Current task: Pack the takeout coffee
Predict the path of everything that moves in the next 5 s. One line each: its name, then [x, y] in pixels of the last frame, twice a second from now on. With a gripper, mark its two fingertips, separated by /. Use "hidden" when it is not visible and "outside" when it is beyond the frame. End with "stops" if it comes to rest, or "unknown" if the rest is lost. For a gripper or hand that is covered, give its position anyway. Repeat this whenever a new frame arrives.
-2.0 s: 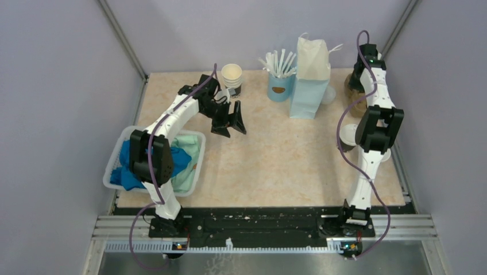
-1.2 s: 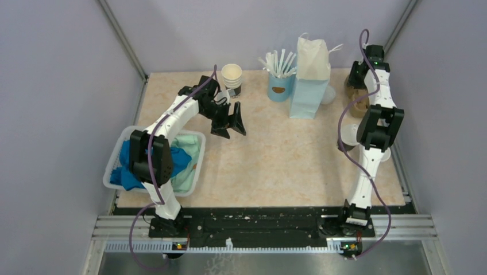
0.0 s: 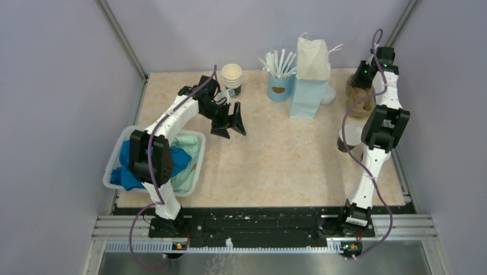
robot's right gripper: [349, 84]/[352, 86] [349, 85]/[352, 86] [349, 86]/[350, 87] [350, 85]/[351, 86] [358, 78]/[359, 79] [351, 89]/[355, 91] [353, 92]/[356, 93] [354, 92]/[354, 92] [356, 91]/[356, 92] [359, 90]/[359, 90] [357, 86]/[357, 86]

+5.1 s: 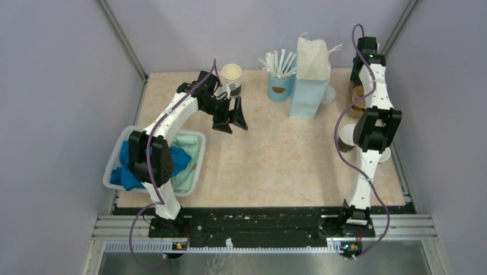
brown pulp cup carrier: [361, 95] [362, 99] [364, 105] [362, 108] [361, 109] [359, 110] [349, 110] [323, 104] [295, 93] [280, 101] [272, 105]
light blue paper bag: [310, 79] [310, 79] [310, 79] [311, 78] [311, 77] [311, 83] [300, 108] [276, 136] [269, 138] stops
robot's left gripper: [233, 132]/[247, 129] [246, 119]/[259, 113] [279, 65]/[294, 63] [291, 77]/[306, 76] [293, 67]/[303, 66] [299, 71]/[299, 71] [289, 93]/[289, 93] [242, 116]/[250, 116] [233, 81]/[244, 78] [237, 90]/[243, 86] [243, 95]/[246, 93]
robot's right gripper: [359, 84]/[360, 84] [373, 62]/[373, 62] [362, 100]/[363, 100] [360, 105]/[360, 105] [358, 106]/[358, 106] [358, 106]/[358, 106] [350, 107]/[350, 107] [325, 109]/[325, 109] [291, 99]/[291, 99] [275, 111]/[275, 111] [273, 113]/[273, 113]

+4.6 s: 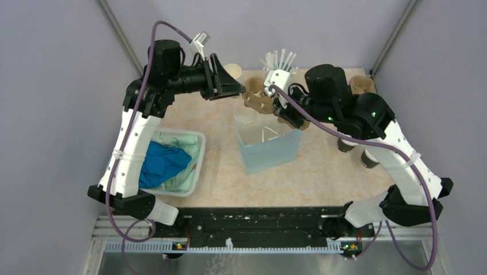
brown pulp cup carrier: [275, 103] [271, 106] [270, 96] [268, 90] [268, 87] [277, 96] [287, 110] [280, 119] [274, 127] [273, 133] [274, 146]
robot's left gripper: [238, 91]/[244, 88] [244, 93]/[245, 92] [242, 87]/[242, 87] [231, 82]/[231, 82] [232, 82]/[232, 82] [223, 106]/[232, 99] [229, 133]/[238, 129] [238, 135]/[239, 134] stops
robot's right gripper: [275, 112]/[275, 111] [271, 115]/[271, 115] [273, 112]/[290, 95] [307, 83]/[314, 88] [302, 85]/[303, 87] [314, 88]/[314, 88] [321, 104]/[321, 104] [307, 110]/[307, 110] [292, 118]/[293, 118] [289, 123]/[289, 124] [306, 115]/[321, 117]

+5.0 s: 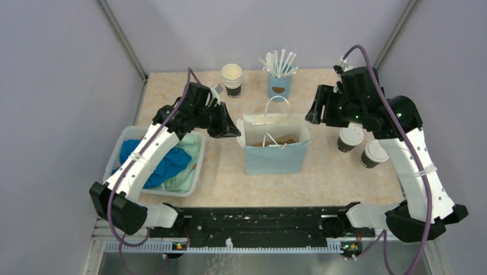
brown pulp cup carrier: [274, 147] [271, 142] [265, 141] [259, 141] [260, 140] [258, 139] [255, 137] [255, 132] [258, 127] [260, 139] [259, 137]
light blue paper bag: [275, 144] [271, 138] [265, 135] [258, 135] [260, 135] [258, 137] [256, 138] [256, 131] [259, 121] [260, 130] [260, 126]
robot's left gripper: [239, 134]/[240, 134] [241, 130]/[241, 130] [236, 114]/[236, 114] [219, 125]/[235, 119] [230, 127]/[236, 125] [235, 121]/[235, 121] [235, 146]/[235, 146] [231, 137]/[231, 137] [225, 116]/[230, 115] [215, 133]/[236, 129] [222, 115]/[238, 112]
robot's right gripper: [307, 117]/[322, 118] [300, 132]/[304, 132] [299, 118]/[299, 118] [292, 128]/[309, 128] [283, 120]/[292, 120] [280, 110]/[280, 110] [282, 130]/[283, 130] [285, 119]/[285, 119] [293, 109]/[297, 110] [286, 125]/[308, 124] [282, 115]/[294, 115]

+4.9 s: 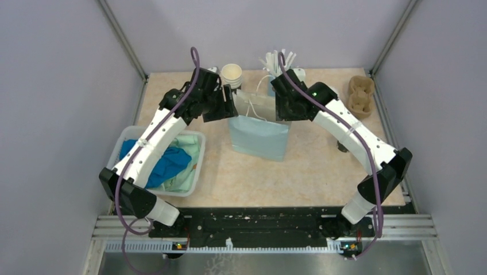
brown pulp cup carrier: [259, 137] [259, 136] [259, 131] [258, 127] [255, 132] [255, 137] [258, 144] [257, 157] stops
light blue paper bag: [260, 126] [260, 124] [260, 119] [257, 121] [254, 130] [253, 137] [256, 139] [256, 151] stops
robot's left gripper: [221, 117]/[237, 114] [214, 106]/[234, 103] [231, 101]/[239, 100] [230, 106]/[230, 106] [228, 124]/[228, 124] [225, 132]/[225, 132] [226, 127]/[226, 127] [217, 132]/[231, 127] [211, 133]/[228, 130] [213, 138]/[225, 137] [215, 138]/[228, 138]
robot's right gripper: [282, 116]/[296, 115] [285, 107]/[301, 108] [286, 108]/[291, 108] [283, 102]/[283, 102] [276, 118]/[276, 118] [280, 125]/[281, 125] [285, 120]/[286, 120] [294, 118]/[318, 119] [326, 129]/[351, 135] [342, 131]/[364, 138] [342, 134]/[363, 141]

